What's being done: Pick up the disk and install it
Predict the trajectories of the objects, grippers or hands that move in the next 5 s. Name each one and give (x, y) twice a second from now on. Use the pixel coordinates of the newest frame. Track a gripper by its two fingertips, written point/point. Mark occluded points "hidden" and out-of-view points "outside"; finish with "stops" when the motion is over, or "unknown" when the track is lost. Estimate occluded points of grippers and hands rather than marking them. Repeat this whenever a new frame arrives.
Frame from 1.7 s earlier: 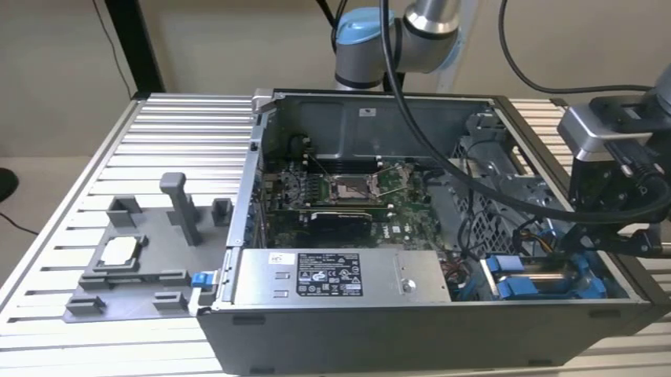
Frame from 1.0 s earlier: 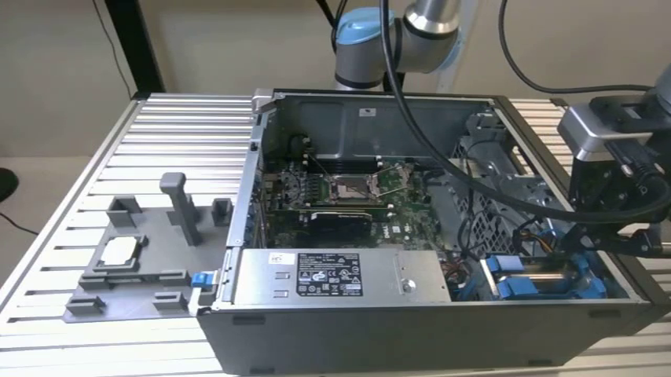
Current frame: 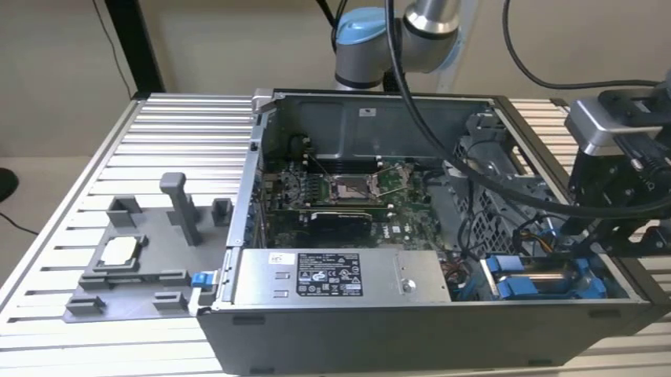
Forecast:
gripper: (565, 204)/(605, 272) (570, 199)/(610, 267) (572, 196)/(611, 265) (573, 196)/(609, 264) (576, 197)/(611, 267) (576, 197)/(609, 267) (577, 195)/(608, 265) (578, 197)/(607, 268) (578, 195)/(603, 266) (583, 195)/(607, 266) (587, 196)/(613, 267)

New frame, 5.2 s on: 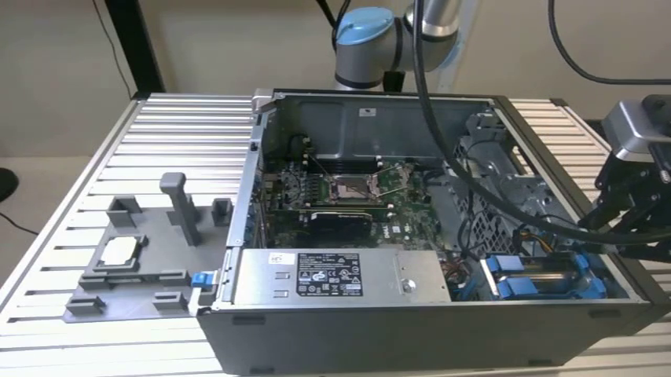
gripper: (588, 197)/(614, 268) (589, 200)/(612, 270) (589, 200)/(611, 270) (591, 199)/(610, 269) (595, 200)/(609, 269) (597, 201)/(608, 269) (597, 200)/(606, 268) (595, 200)/(604, 268) stops

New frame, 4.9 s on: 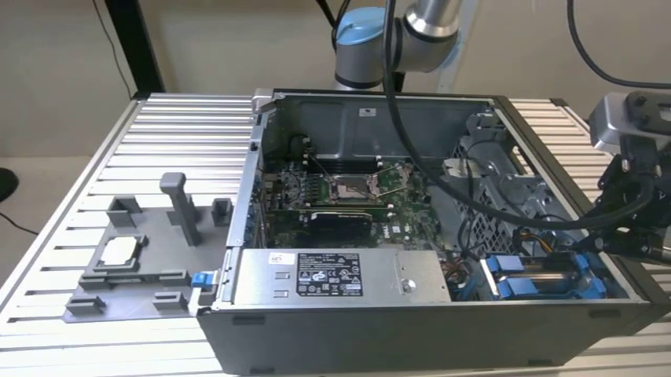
gripper: (593, 198)/(600, 266) (593, 198)/(599, 266) (593, 198)/(599, 266) (593, 199)/(599, 265) (588, 235)/(588, 235) (582, 235)/(582, 235) (569, 234)/(569, 234) (559, 232)/(559, 232) (561, 228)/(561, 229) (575, 188)/(575, 258) (591, 192)/(593, 262)

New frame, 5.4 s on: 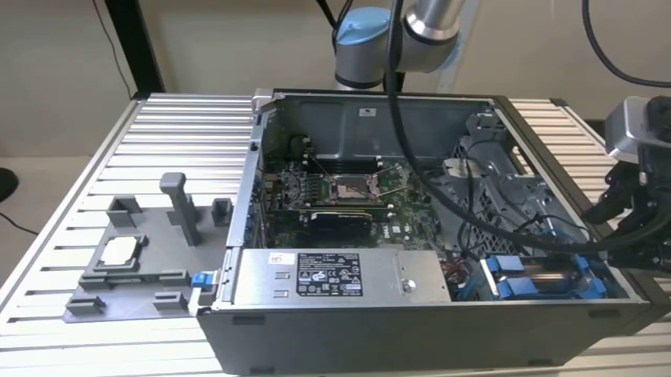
gripper: (598, 197)/(601, 268) (594, 203)/(596, 273) (592, 205)/(594, 275) (591, 205)/(593, 275) (591, 203)/(593, 273) (590, 201)/(592, 271) (589, 192)/(586, 261) (591, 189)/(587, 260) (597, 193)/(592, 266) (603, 202)/(598, 276) (599, 203)/(594, 277)

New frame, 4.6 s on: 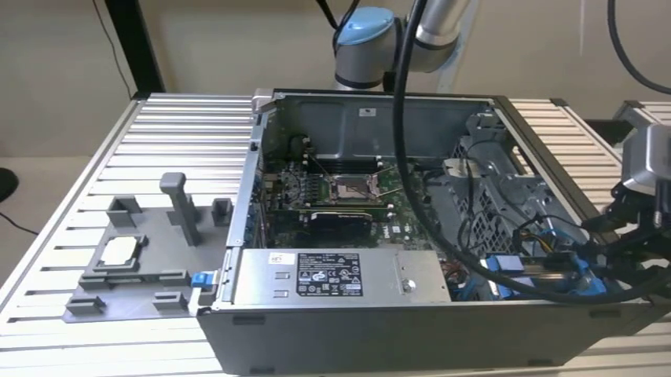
black drive cable: (548, 229) (548, 229) (548, 229) (548, 229) (548, 229) (548, 229) (548, 229) (547, 229) (545, 228) (538, 226) (533, 226)
gripper: (602, 202)/(597, 277) (599, 203)/(594, 277) (599, 203)/(593, 277) (599, 203)/(593, 277) (599, 202)/(593, 276) (587, 240)/(587, 240) (587, 240)/(587, 240) (586, 240)/(586, 240) (580, 238)/(580, 238) (565, 237)/(565, 237) (548, 236)/(548, 236)

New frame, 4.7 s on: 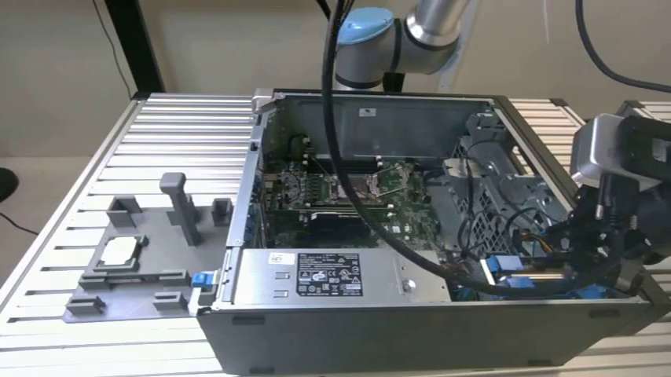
black drive cable: (535, 225) (532, 227) (529, 229) (525, 230) (523, 229) (523, 230) (523, 231) (523, 229) (528, 232) (532, 235) (534, 239)
gripper: (558, 236)/(558, 236) (543, 238)/(543, 238) (536, 248)/(536, 248) (531, 250)/(531, 250) (526, 244)/(526, 244) (527, 251)/(527, 251) (526, 252)/(526, 252) (524, 246)/(524, 246) (520, 237)/(520, 237) (526, 246)/(526, 246) (530, 251)/(530, 251)

